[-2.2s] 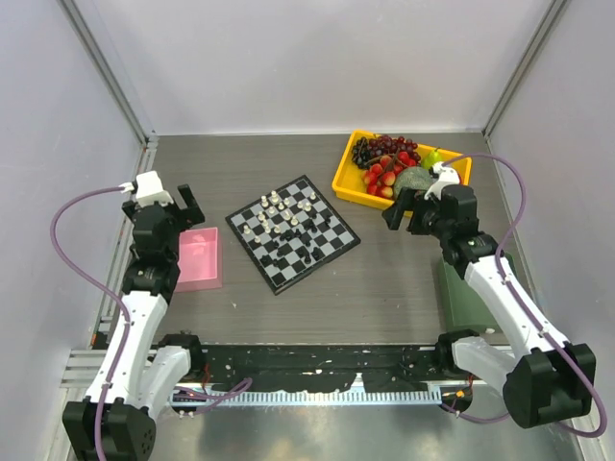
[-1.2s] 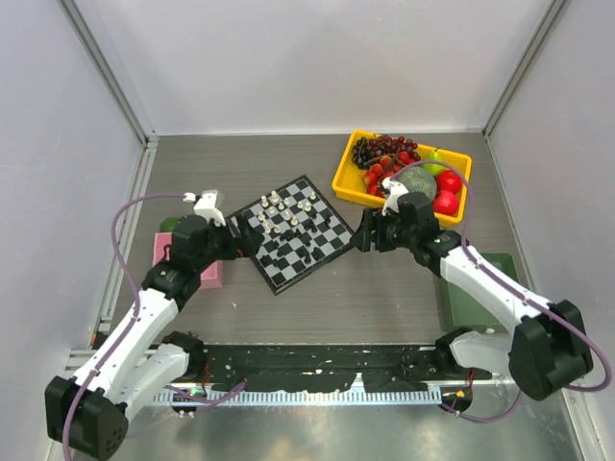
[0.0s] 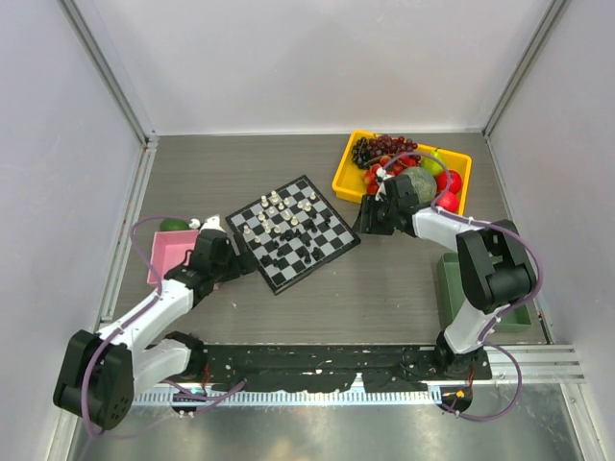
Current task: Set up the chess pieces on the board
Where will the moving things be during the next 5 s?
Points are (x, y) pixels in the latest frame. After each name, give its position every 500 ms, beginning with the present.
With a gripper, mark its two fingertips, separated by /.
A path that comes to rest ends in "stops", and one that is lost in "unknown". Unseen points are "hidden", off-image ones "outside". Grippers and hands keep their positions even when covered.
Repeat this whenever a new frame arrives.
black and white chessboard: (292, 233) (292, 233) (292, 233) (296, 235) (303, 247) (308, 262) (313, 271) stops
white chess rook: (307, 206) (307, 206) (307, 206) (314, 208) (322, 221) (329, 236) (335, 248) stops
white chess knight: (286, 214) (286, 214) (286, 214) (291, 215) (299, 226) (306, 241) (311, 250) stops
white chess bishop: (294, 220) (294, 220) (294, 220) (299, 222) (306, 235) (312, 249) (317, 259) stops
white chess bishop: (261, 216) (261, 216) (261, 216) (266, 215) (274, 225) (280, 238) (286, 244) stops
white chess knight: (277, 229) (277, 229) (277, 229) (281, 230) (287, 241) (292, 255) (297, 263) stops
robot's left gripper: (230, 268)/(253, 260) (236, 268)/(254, 262) (251, 265)/(259, 262) (257, 263)/(260, 262) (261, 275)/(263, 274) (262, 290)/(264, 289) (260, 297)/(267, 295) (245, 301)/(264, 295) (213, 279)/(245, 273) (194, 278)/(230, 271) (188, 280)/(223, 273)
robot's right gripper: (353, 230)/(366, 231) (345, 219)/(356, 221) (338, 224)/(348, 226) (346, 230)/(352, 231) (353, 246)/(360, 246) (359, 265)/(366, 265) (365, 282)/(374, 283) (370, 269)/(390, 271) (376, 247)/(407, 252) (373, 235)/(405, 238) (371, 247)/(402, 251)

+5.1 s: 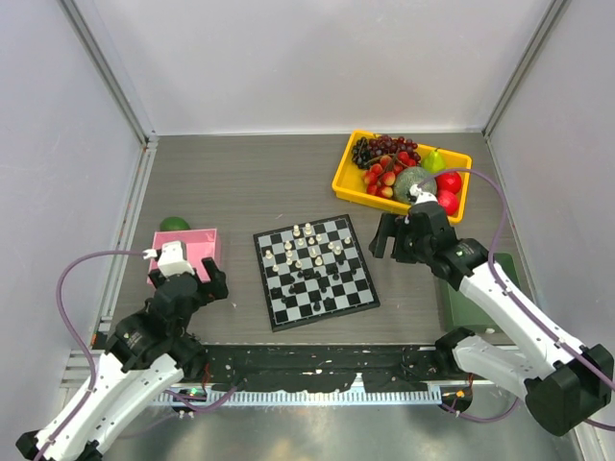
white chess rook: (337, 250) (337, 250) (337, 250) (337, 250) (337, 250) (339, 249) (339, 228) (340, 216) (341, 223) stops
robot's right gripper: (371, 247)/(400, 250) (321, 226)/(339, 224) (330, 219)/(345, 218) (336, 234)/(348, 233) (334, 246)/(344, 244) (338, 246)/(341, 246) (335, 223)/(338, 222) (340, 217)/(343, 216) (341, 220)/(344, 219) (335, 219)/(348, 217) (338, 220)/(352, 218)

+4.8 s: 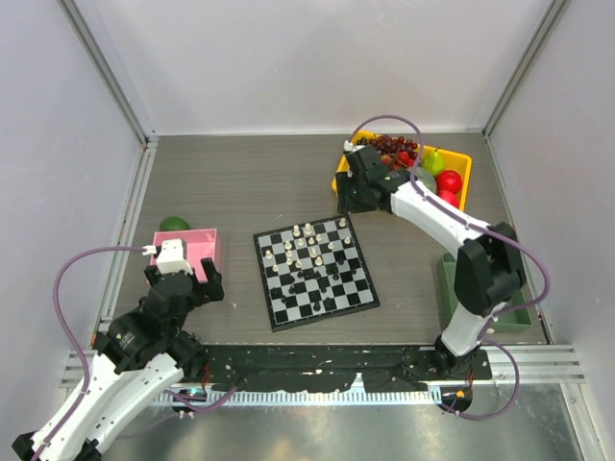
white chess knight: (313, 252) (313, 252) (313, 252) (313, 252) (314, 252) (315, 243) (328, 215) (328, 220) stops
robot's right gripper: (339, 211)/(354, 209) (323, 236)/(337, 232) (310, 247)/(322, 244) (307, 248)/(314, 245) (311, 251)/(316, 249) (314, 242)/(317, 241) (328, 211)/(331, 211) (327, 216)/(330, 216) (328, 218)/(330, 218) stops

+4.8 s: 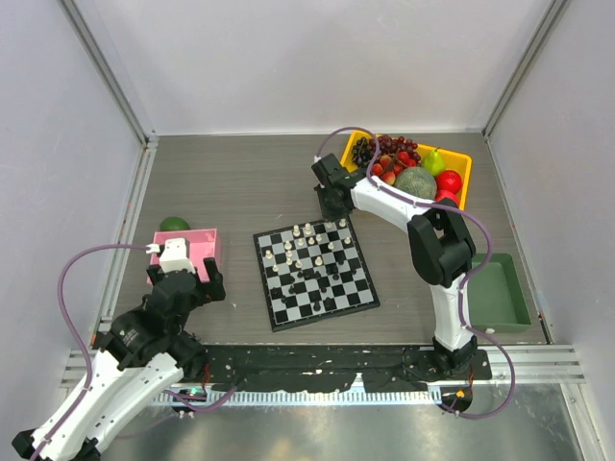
white chess bishop: (319, 260) (319, 260) (319, 260) (319, 260) (319, 260) (319, 260) (319, 260) (318, 242) (317, 222) (318, 220) (319, 225)
robot's right gripper: (328, 221)/(331, 220) (328, 221)/(331, 221) (329, 225)/(334, 223) (325, 225)/(335, 222) (311, 232)/(322, 228) (316, 252)/(328, 248) (315, 258)/(323, 255) (319, 256)/(321, 255) (317, 210)/(320, 209) (318, 221)/(321, 220) (318, 223)/(321, 222)

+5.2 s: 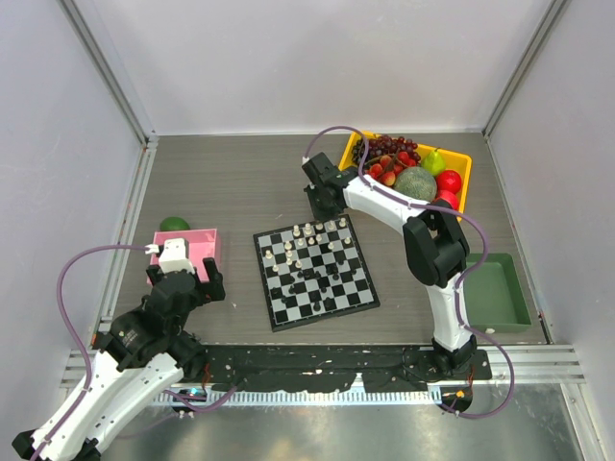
robot's right gripper: (318, 223)/(321, 222) (317, 223)/(321, 222) (317, 225)/(322, 223) (313, 219)/(323, 216) (288, 228)/(299, 224) (284, 242)/(294, 237) (284, 243)/(291, 240) (283, 237)/(286, 235) (283, 235)/(286, 234) (284, 234)/(287, 232) (276, 233)/(286, 229)

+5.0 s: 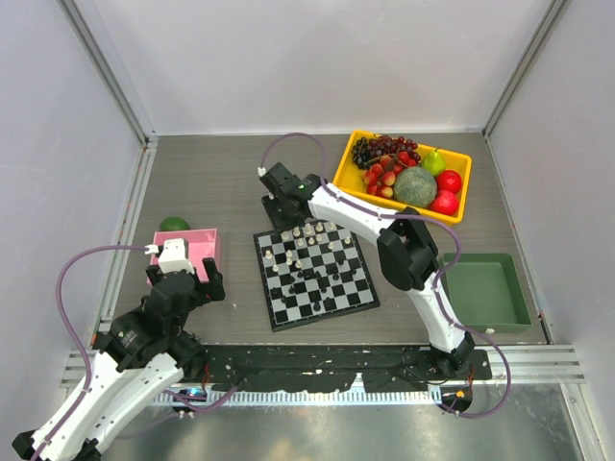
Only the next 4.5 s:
white chess knight: (298, 264) (298, 264) (298, 264) (298, 264) (298, 264) (298, 264) (299, 263) (297, 259) (285, 237) (272, 237)
robot's right gripper: (276, 233)/(286, 229) (275, 236)/(287, 231) (276, 247)/(287, 242) (296, 260)/(306, 255) (296, 261)/(304, 257) (297, 260)/(302, 258) (297, 261)/(302, 259) (299, 258)/(300, 258) (281, 230)/(283, 229) (272, 235)/(273, 235)

